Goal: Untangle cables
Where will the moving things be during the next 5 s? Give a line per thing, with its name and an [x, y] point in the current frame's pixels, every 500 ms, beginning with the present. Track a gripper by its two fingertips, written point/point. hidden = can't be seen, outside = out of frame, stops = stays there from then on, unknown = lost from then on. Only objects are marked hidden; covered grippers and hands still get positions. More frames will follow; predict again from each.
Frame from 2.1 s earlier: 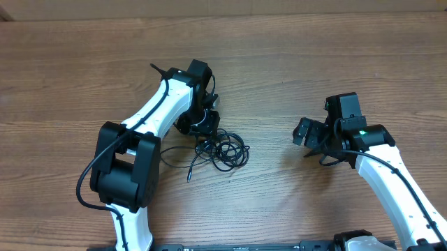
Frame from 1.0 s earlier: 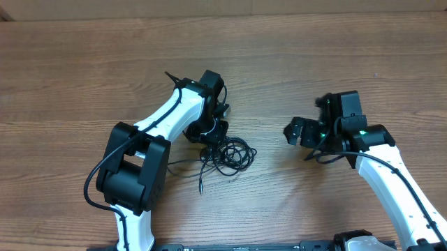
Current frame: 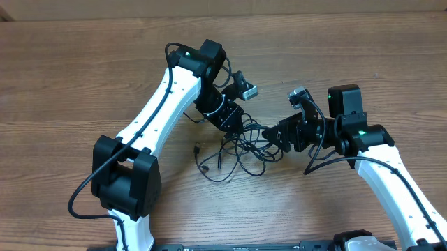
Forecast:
tangled black cables: [244, 148] [247, 148] [237, 144] [233, 146] [237, 152] [236, 149] [236, 145] [237, 146] [239, 149] [242, 153] [243, 155]
robot's left gripper: [242, 132]/[242, 132] [244, 131]/[244, 131] [233, 128]/[233, 128] [233, 133]/[233, 133] [242, 137]/[242, 137] [240, 132]/[240, 132] [240, 130]/[240, 130] [240, 131]/[240, 131] [240, 131]/[240, 131] [232, 127]/[237, 132] [233, 136]/[239, 141]
robot's right gripper: [265, 133]/[278, 125] [272, 131]/[273, 130] [300, 140]/[300, 140] [272, 134]/[285, 130] [263, 141]/[271, 134] [264, 144]/[266, 142] [262, 142]/[269, 137] [260, 137]/[266, 131] [259, 139]/[262, 136] [261, 144]/[261, 144] [256, 138]/[256, 138]

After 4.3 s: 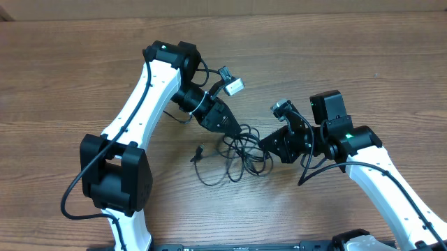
robot's left gripper: [237, 129]/[240, 132] [230, 133]/[236, 137] [238, 137]/[242, 142] [239, 138]/[242, 141] [240, 139]/[241, 140] [239, 139]/[239, 139] [237, 139]/[237, 139] [237, 139]/[237, 139] [244, 138]/[244, 139] [246, 139]/[246, 139] [240, 140]/[240, 140]
robot's right gripper: [261, 144]/[261, 144] [257, 139]/[257, 139] [254, 138]/[254, 138] [253, 138]/[253, 138] [253, 139]/[253, 139] [255, 142]/[255, 142] [297, 144]/[297, 144] [268, 148]/[284, 141] [265, 145]/[275, 136] [274, 140]/[274, 140] [313, 149]/[313, 149]

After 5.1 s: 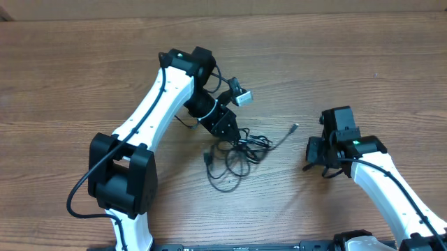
tangled black cables: [241, 153] [245, 148] [248, 144] [250, 141] [247, 142] [240, 147] [233, 153] [233, 159] stops
robot's left gripper: [237, 138]/[237, 138] [235, 136]/[235, 136] [248, 131]/[248, 131] [255, 126]/[255, 126] [253, 127]/[253, 127] [257, 123]/[257, 123] [242, 145]/[242, 145] [232, 131]/[241, 146] [227, 142]/[240, 155] [233, 150]/[245, 165] [228, 126]/[247, 144]
robot's right gripper: [314, 154]/[315, 154] [269, 132]/[281, 131] [269, 139]/[280, 136] [272, 130]/[285, 126] [274, 121]/[286, 116] [262, 138]/[270, 128] [278, 132]/[290, 128] [270, 144]/[276, 141] [290, 148]/[308, 149] [292, 147]/[312, 149] [291, 147]/[313, 149]

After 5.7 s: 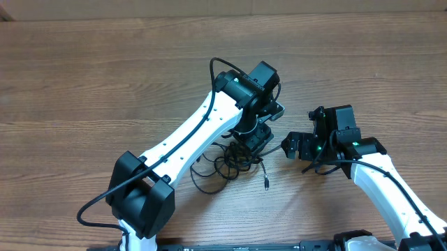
tangled black cables: [234, 160] [234, 160] [234, 160] [234, 160] [232, 158] [230, 158] [230, 158] [233, 153] [237, 144] [245, 140] [253, 132]
robot's left gripper: [242, 135]/[259, 149] [243, 135]/[258, 148] [246, 143]/[259, 155] [241, 152]/[253, 163] [248, 156]/[248, 157] [243, 152]/[250, 159] [240, 155]/[247, 162] [240, 161]/[242, 162] [250, 145]/[250, 145] [255, 128]/[255, 128] [259, 119]/[259, 119]
robot's right gripper: [284, 145]/[314, 148] [284, 145]/[314, 148] [284, 145]/[314, 148] [284, 145]/[314, 148] [284, 145]/[314, 148] [284, 145]/[314, 148] [284, 145]/[314, 148] [284, 145]/[314, 148] [277, 145]/[302, 148] [262, 135]/[281, 138] [263, 133]/[279, 136]

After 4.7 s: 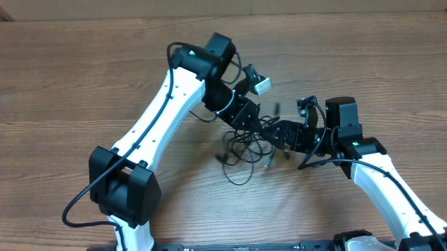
tangled black cables: [250, 140] [254, 126] [244, 126] [235, 127] [235, 130] [244, 128] [207, 113] [169, 109] [137, 119] [138, 123] [138, 123]
robot's left gripper: [260, 129]/[260, 129] [258, 116]/[258, 116] [221, 117]/[221, 117] [183, 113]/[183, 113] [158, 115]/[158, 115] [143, 109]/[143, 109] [119, 79]/[120, 79] [87, 71]/[87, 71] [189, 72]/[195, 76] [130, 81]/[145, 80] [82, 103]/[106, 93]
robot's right gripper: [262, 133]/[280, 137] [272, 134]/[280, 136] [312, 152]/[316, 154] [324, 149]/[330, 154] [337, 150]/[344, 157] [343, 149]/[352, 161] [342, 148]/[351, 160] [351, 147]/[360, 159] [319, 126]/[334, 138] stops

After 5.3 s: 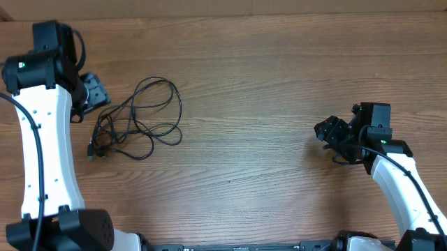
tangled black cables: [138, 123] [138, 123] [145, 117] [181, 110] [218, 103] [235, 103] [240, 109] [245, 115] [251, 121] stops
robot's left gripper: [73, 118]/[100, 105] [90, 132]/[110, 125] [120, 129]/[120, 129] [188, 82]/[188, 82] [225, 96]/[225, 97] [235, 99]/[236, 100] [246, 108]/[246, 108] [249, 112]/[249, 112] [255, 118]/[255, 118] [250, 114]/[250, 114] [250, 114]/[250, 114]
robot's right gripper: [317, 128]/[334, 141] [317, 129]/[334, 142] [316, 128]/[334, 142] [280, 121]/[296, 125] [257, 122]/[272, 118] [257, 119]/[272, 115] [256, 110]/[272, 104] [258, 110]/[272, 105] [260, 116]/[270, 114] [260, 138]/[270, 139] [264, 135]/[272, 134]

